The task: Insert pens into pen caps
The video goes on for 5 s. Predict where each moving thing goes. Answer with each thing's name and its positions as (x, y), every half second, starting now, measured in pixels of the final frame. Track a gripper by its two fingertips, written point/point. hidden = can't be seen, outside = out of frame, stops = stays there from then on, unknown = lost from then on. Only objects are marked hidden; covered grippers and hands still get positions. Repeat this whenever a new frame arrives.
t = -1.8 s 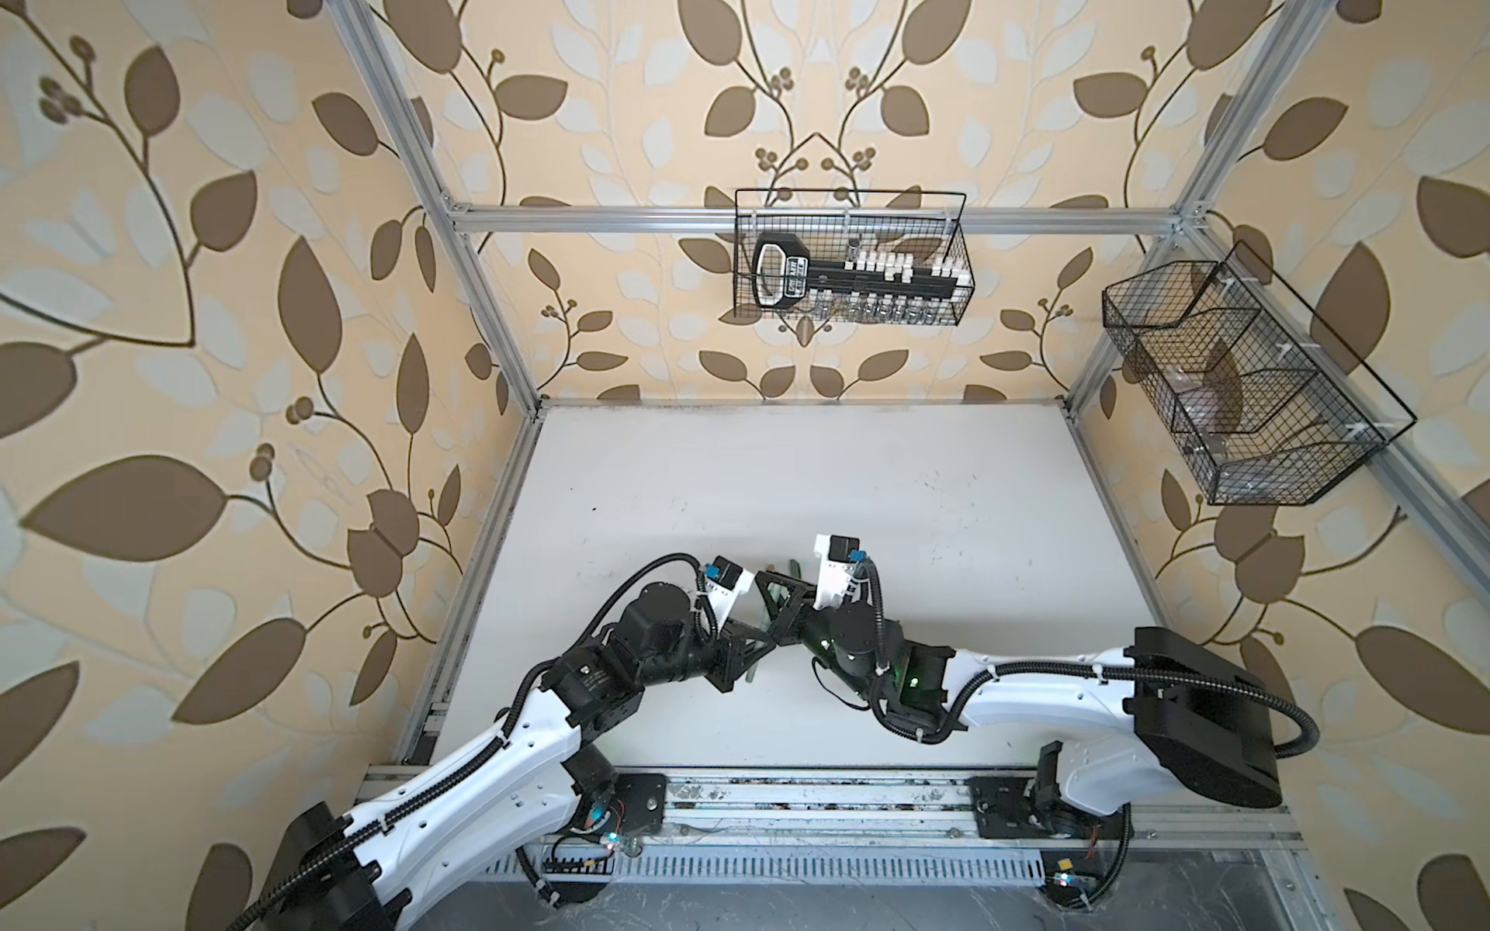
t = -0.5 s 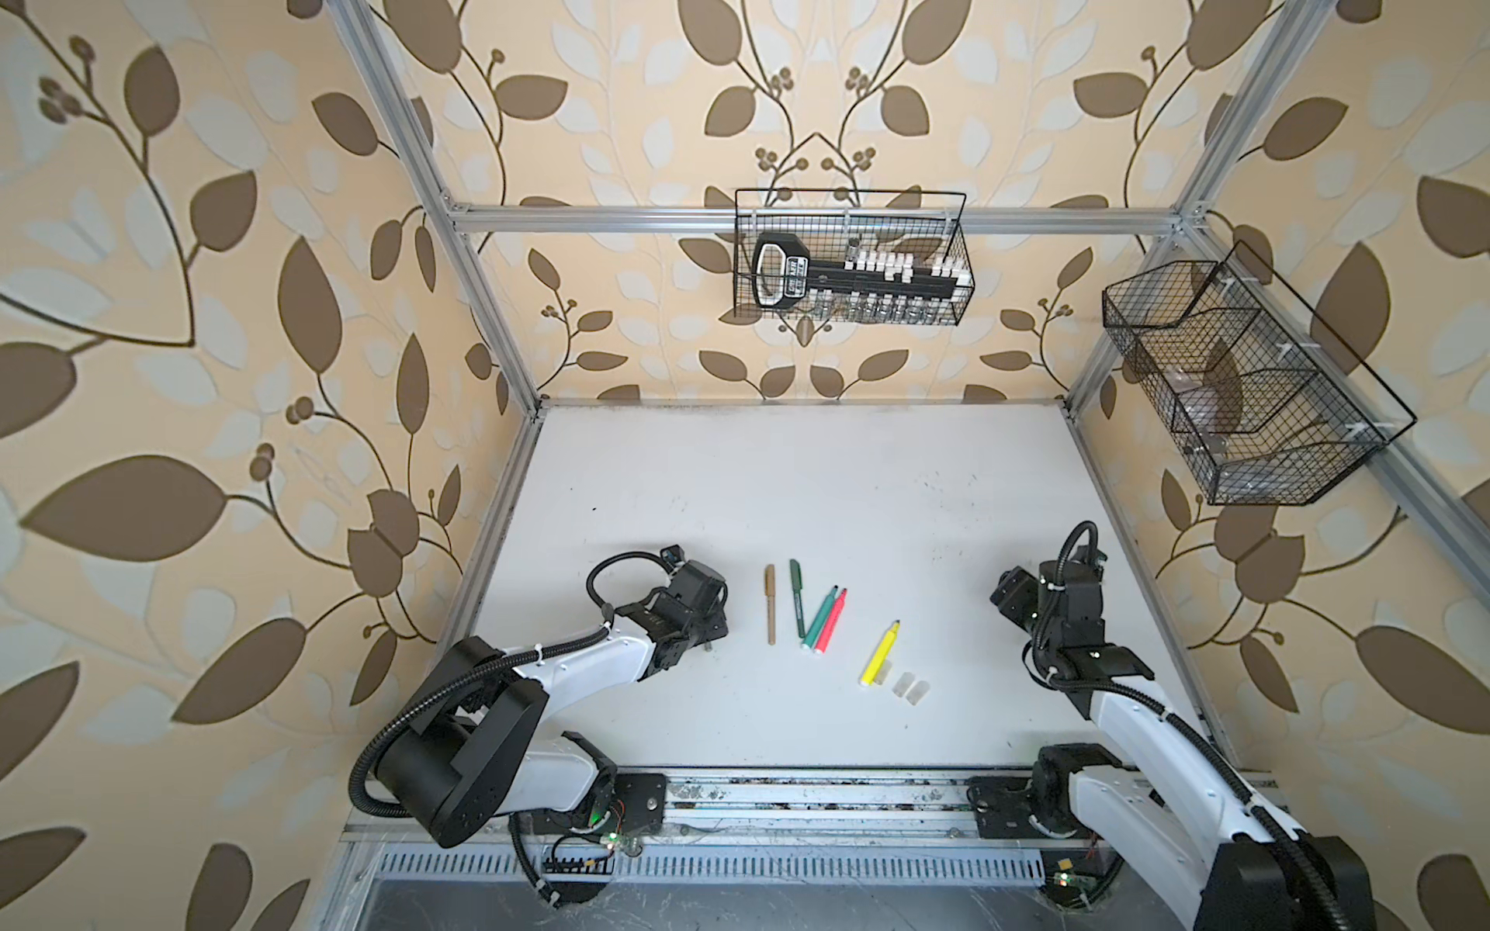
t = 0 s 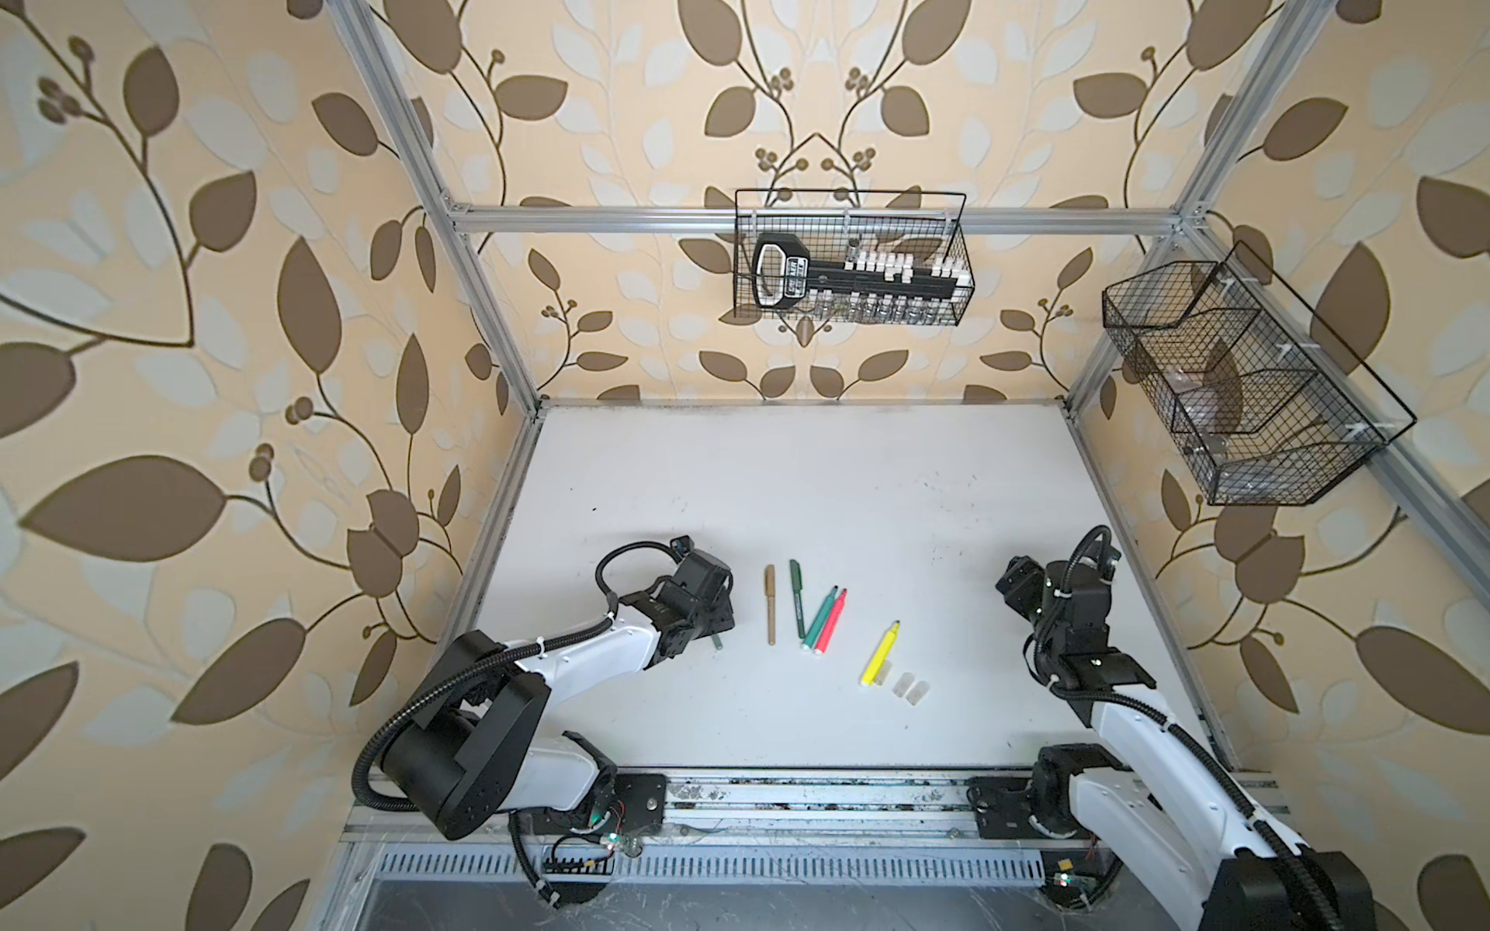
yellow highlighter: (880, 652) (880, 652) (880, 652) (880, 652) hidden hidden hidden hidden hidden (692, 577) (662, 600)
robot's left gripper: (704, 612)/(724, 607) (770, 614)/(793, 617) (850, 631)/(872, 638) (857, 641)/(878, 650) (857, 649)/(880, 659) (866, 660)/(890, 673) (869, 664)/(889, 676) (875, 660)/(889, 668) (846, 653)/(852, 656) (718, 585)/(725, 585) (650, 605)/(657, 603)
robot's right gripper: (1015, 560)/(1055, 591) (996, 562)/(1038, 588) (992, 563)/(1034, 587) (992, 563)/(1034, 587) (992, 563)/(1035, 587) (991, 564)/(1034, 587) (989, 564)/(1033, 587) (992, 563)/(1036, 588) (977, 545)/(1015, 577) (872, 498)/(912, 530) (787, 456)/(829, 486)

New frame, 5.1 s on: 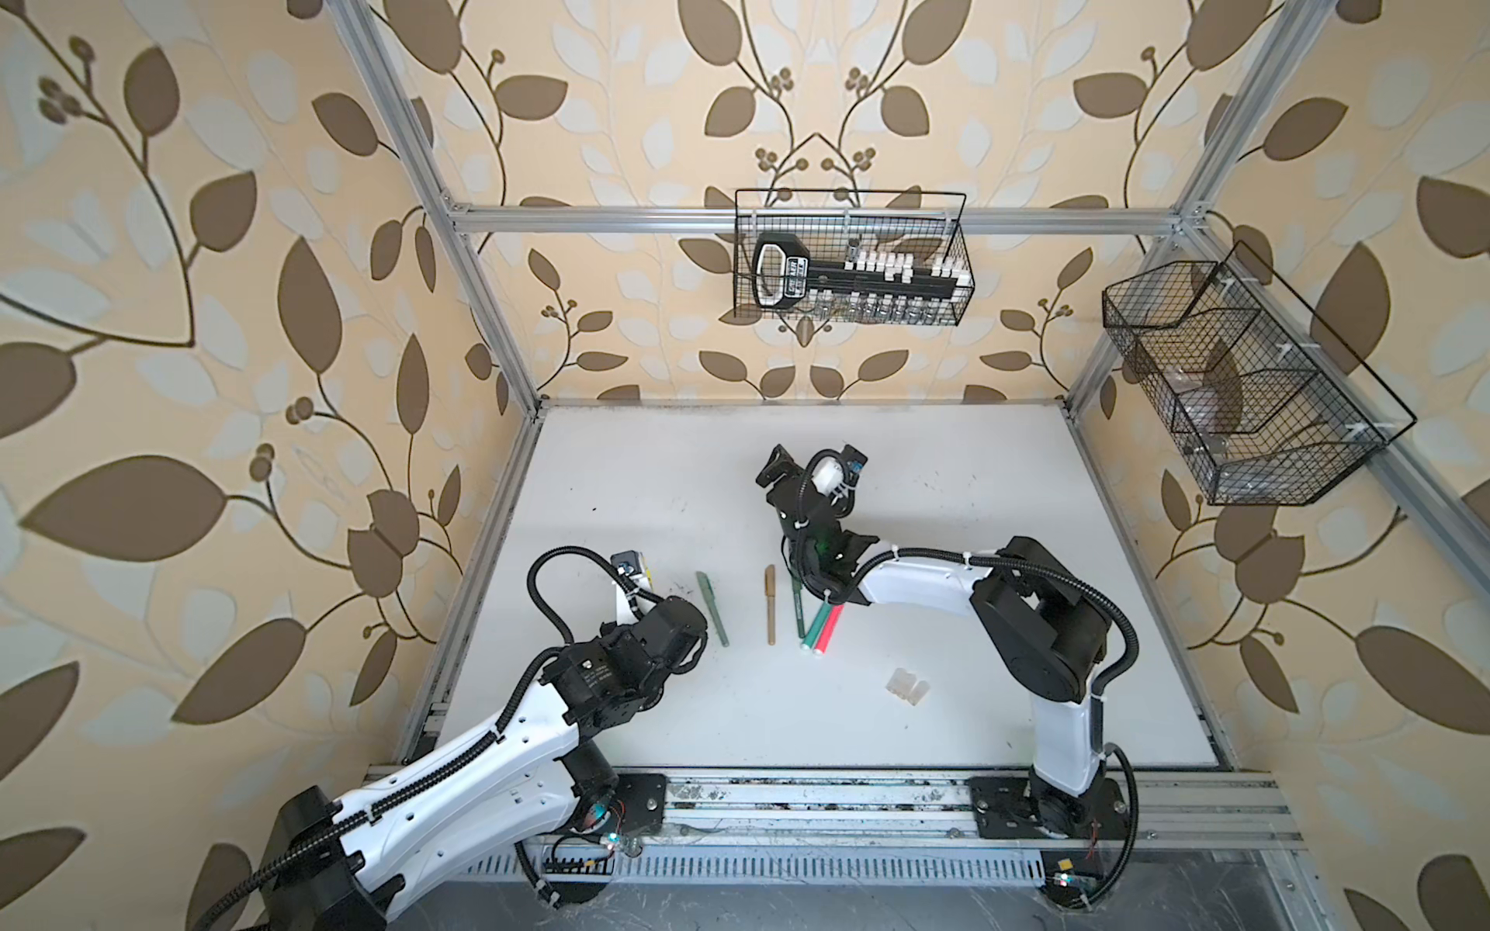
yellow highlighter: (654, 605) (662, 601) (669, 597) (675, 594) (675, 596) (675, 596) (675, 596) (675, 596) (675, 596) (675, 596) (689, 599)
robot's left gripper: (649, 605)/(655, 604) (664, 605)/(670, 604) (671, 607)/(677, 607) stops
robot's right gripper: (780, 446)/(822, 476) (793, 436)/(841, 457) (817, 535)/(864, 542) (861, 619)/(893, 620) (872, 654)/(903, 656) (873, 669)/(904, 670) (872, 679)/(903, 679) (863, 687)/(893, 685) (865, 688)/(894, 685) (860, 682)/(882, 681) (863, 675)/(871, 675)

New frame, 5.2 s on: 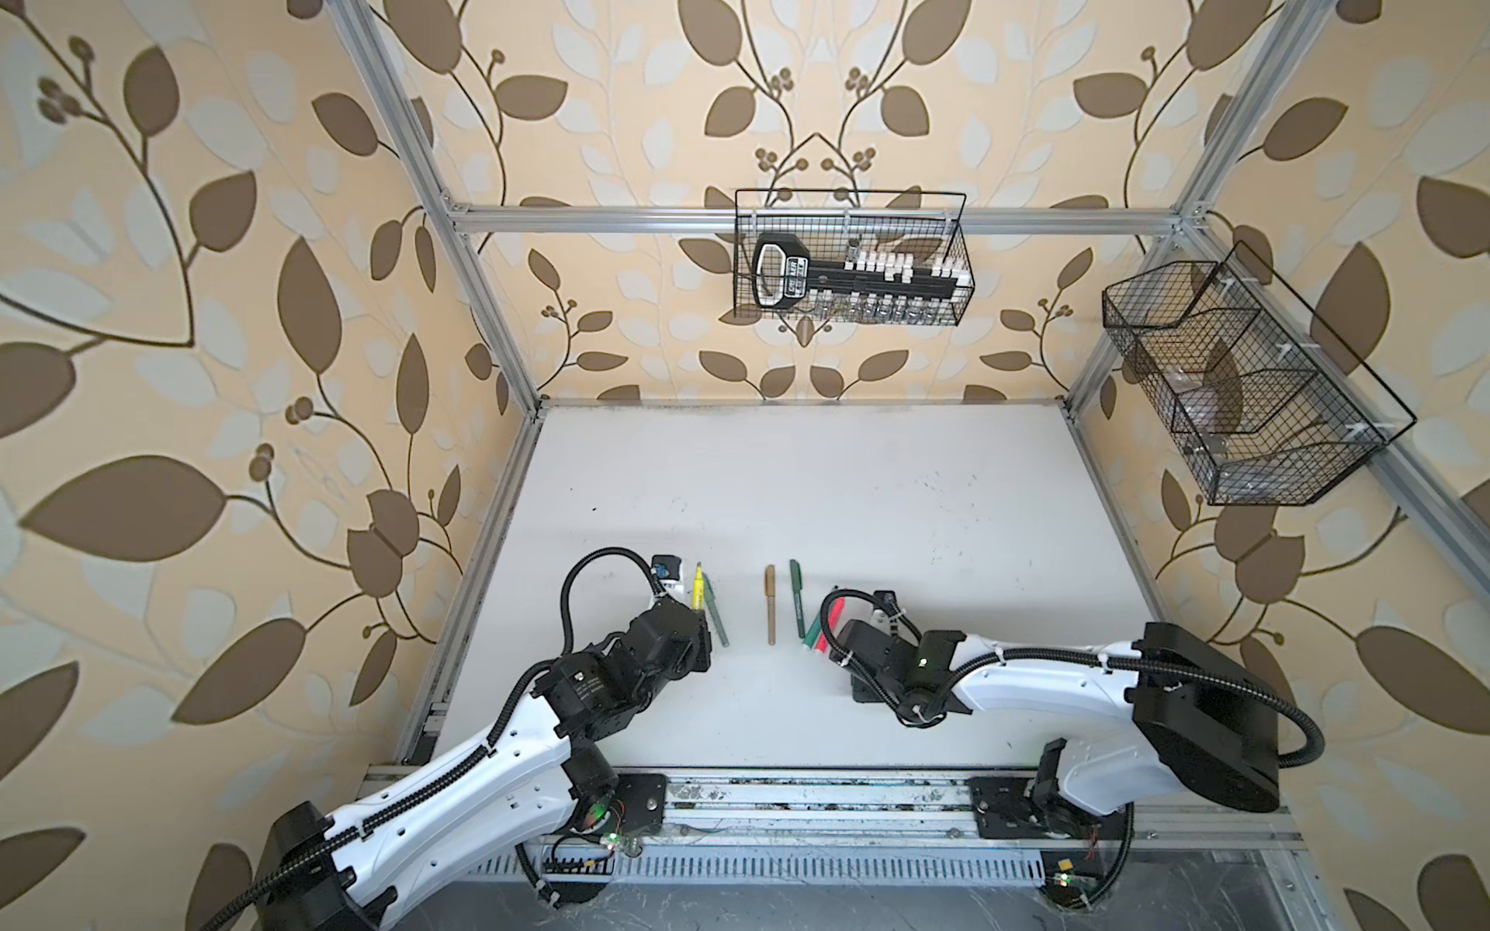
yellow highlighter: (696, 600) (752, 618) (791, 634) (801, 637) (802, 638) (800, 638) (798, 638) (794, 633) (794, 632) (794, 614) (802, 612)
clear pen cap: hidden hidden (861, 569) (836, 564) (822, 568) (817, 574) (812, 580) (807, 582) (807, 582) (806, 566) (817, 562)
robot's left gripper: (695, 616)/(701, 616) (751, 624)/(756, 625) (799, 647)/(803, 650) (804, 646)/(808, 649) (799, 641)/(804, 644) (800, 640)/(805, 643) (795, 640)/(800, 642) (792, 634)/(796, 637) (791, 631)/(796, 634) (788, 612)/(793, 614) (799, 614)/(803, 617)
robot's right gripper: (869, 672)/(876, 672) (880, 599)/(886, 600) (855, 558)/(859, 559) (832, 557)/(836, 559) (822, 568)/(826, 569) (817, 571)/(822, 572) (811, 577)/(815, 578) (805, 579)/(809, 580) (807, 581)/(811, 582) (803, 591)/(813, 592) (808, 579)/(827, 580)

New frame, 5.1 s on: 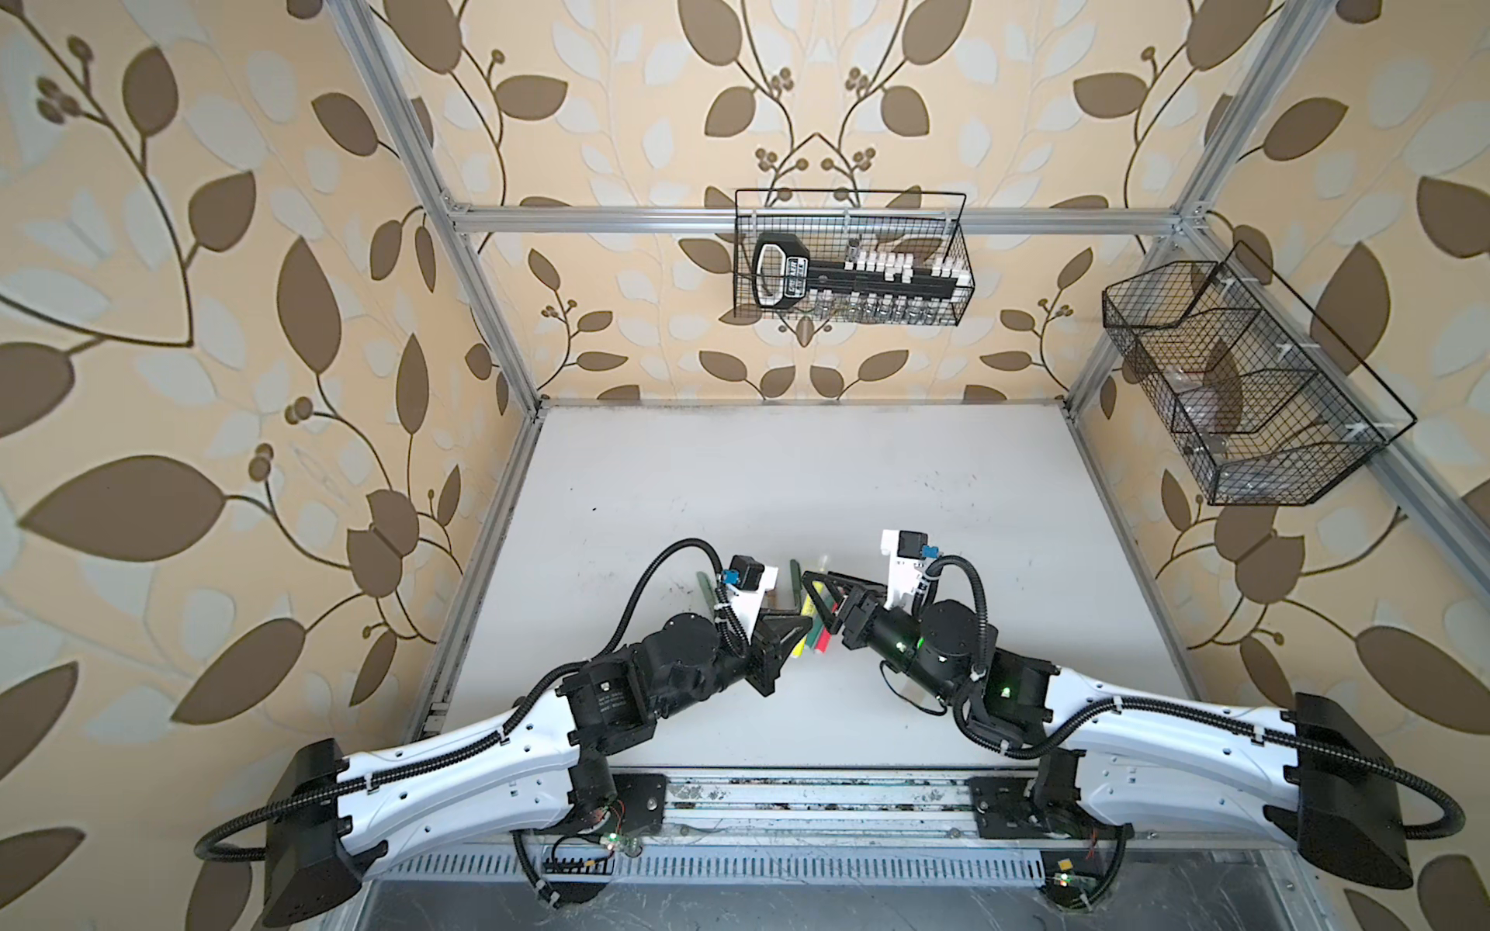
yellow highlighter: (805, 617) (807, 620) (806, 619) (810, 621) (810, 618) (807, 609) (803, 600) (771, 554) hidden hidden hidden
clear pen cap: (822, 566) (823, 572) (821, 573) (825, 580) (826, 579) (820, 570) (815, 561) (778, 510) hidden hidden hidden
robot's left gripper: (804, 617)/(808, 621) (806, 620)/(815, 627) (814, 619)/(818, 622) (818, 624)/(823, 628) (818, 624)/(823, 628) (821, 603)/(825, 607) (803, 594)/(807, 599) (736, 581)/(742, 581) (743, 590)/(749, 589) (735, 601)/(752, 599) (792, 585)/(813, 588)
robot's right gripper: (805, 576)/(823, 577) (804, 578)/(809, 578) (795, 583)/(814, 582) (820, 549)/(842, 551) (813, 558)/(817, 558) (823, 543)/(827, 544) (806, 543)/(811, 543) (904, 511)/(933, 522) (1006, 560)/(1044, 586) (996, 549)/(1040, 577) (995, 546)/(1039, 574)

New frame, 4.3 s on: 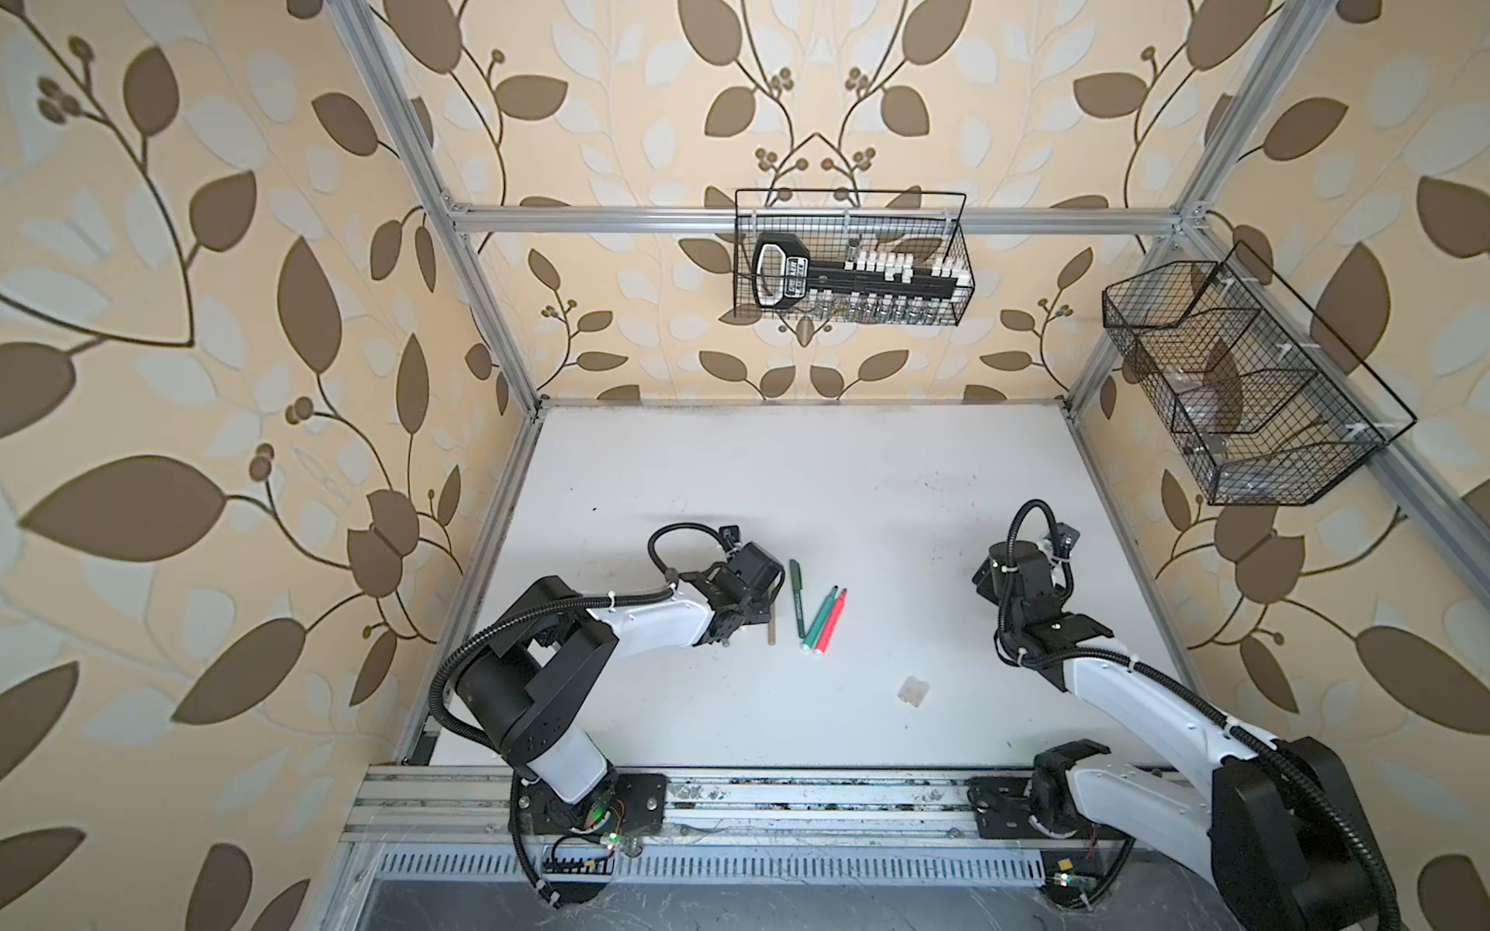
pink highlighter: (831, 619) hidden hidden hidden hidden hidden (850, 591) (848, 595) (841, 591) (772, 581) (717, 609)
robot's left gripper: (741, 599)/(749, 599) (739, 588)/(760, 586) (835, 615)/(853, 621) (828, 622)/(846, 628) (832, 627)/(843, 631) (834, 628)/(839, 630) (845, 606)/(850, 608) (848, 611)/(856, 614) (847, 615)/(853, 619) (770, 593)/(777, 595) (711, 635)/(719, 636)
robot's right gripper: (996, 557)/(1038, 582) (995, 548)/(1039, 575) (994, 549)/(1037, 576) (992, 549)/(1036, 576) (992, 549)/(1036, 575) (968, 545)/(1006, 573) (859, 581)/(881, 594) (849, 586)/(851, 588) (841, 585)/(849, 590) (882, 612)/(907, 619) (890, 676)/(923, 677)

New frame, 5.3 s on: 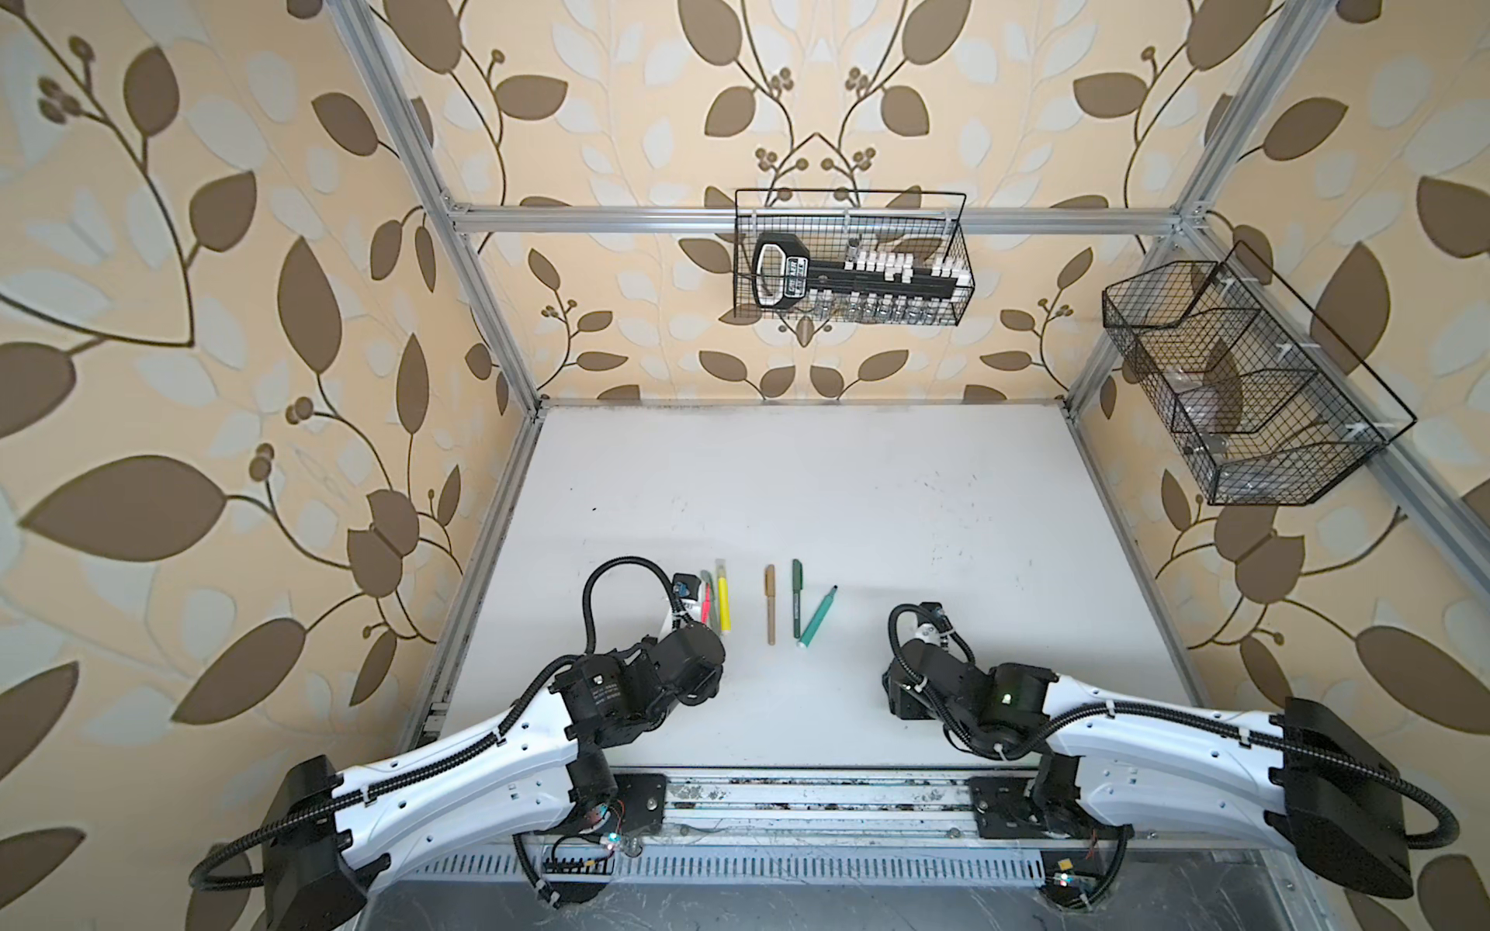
pink highlighter: (703, 621) (703, 621) (703, 621) (703, 621) (705, 623) (758, 629) (791, 634) (816, 638) stops
clear pen cap: hidden hidden hidden hidden hidden (868, 619) (860, 607) (849, 591) (847, 577) stops
robot's left gripper: (701, 640)/(709, 641) (700, 641)/(708, 642) (700, 640)/(708, 641) (700, 640)/(708, 641) (701, 639)/(709, 640) (763, 643)/(770, 645) (815, 656)/(822, 658) (838, 657)/(844, 661) stops
robot's right gripper: (885, 680)/(919, 681) (875, 684)/(909, 684) (879, 691)/(910, 689) (884, 686)/(896, 684) (889, 691)/(896, 690) (873, 629)/(878, 630) (860, 587)/(864, 589) (845, 580)/(848, 582) stops

